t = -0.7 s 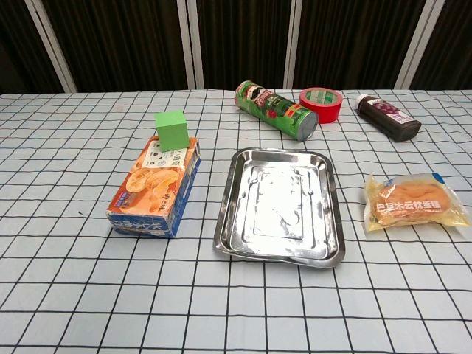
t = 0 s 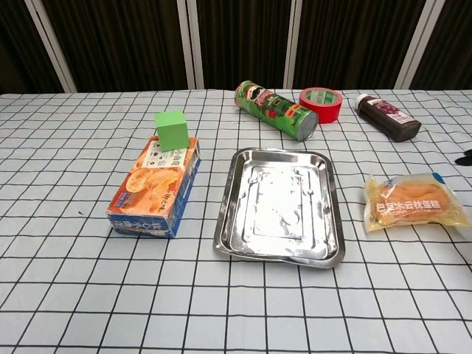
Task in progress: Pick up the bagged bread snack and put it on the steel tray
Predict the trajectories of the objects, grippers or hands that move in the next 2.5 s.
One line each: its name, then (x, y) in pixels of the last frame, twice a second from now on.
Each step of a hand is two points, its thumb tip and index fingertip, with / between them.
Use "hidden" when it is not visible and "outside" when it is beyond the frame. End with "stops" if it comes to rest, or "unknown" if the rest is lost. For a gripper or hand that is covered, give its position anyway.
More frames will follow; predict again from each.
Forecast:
bagged bread snack: (414, 202) (414, 203) (407, 201) (357, 190) (286, 185) (267, 192)
five-fingered robot hand: (471, 237)/(455, 161) (437, 238)/(400, 175) (405, 219)/(383, 179) (354, 202)/(339, 164) (285, 195)/(262, 149) (268, 201)/(232, 142)

